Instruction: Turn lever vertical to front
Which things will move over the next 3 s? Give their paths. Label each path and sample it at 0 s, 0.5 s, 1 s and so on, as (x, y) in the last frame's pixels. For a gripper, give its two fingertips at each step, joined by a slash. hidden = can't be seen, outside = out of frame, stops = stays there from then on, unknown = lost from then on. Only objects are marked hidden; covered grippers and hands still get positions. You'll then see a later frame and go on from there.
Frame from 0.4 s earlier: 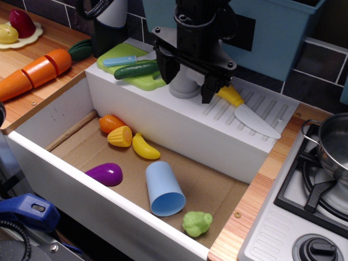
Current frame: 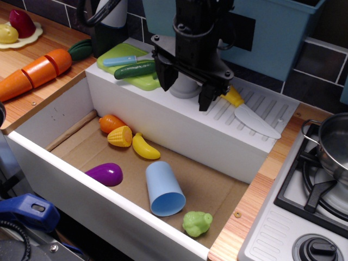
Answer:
grey faucet lever: (211, 67) (211, 67) (211, 67) (211, 67) (211, 67) (208, 72) (206, 78)
black robot gripper: (165, 90)/(203, 110) (175, 74)/(212, 95) (184, 58)/(221, 79) (194, 51)/(226, 70) (209, 55)/(221, 61) (201, 67)/(213, 71) (194, 88)/(205, 90)

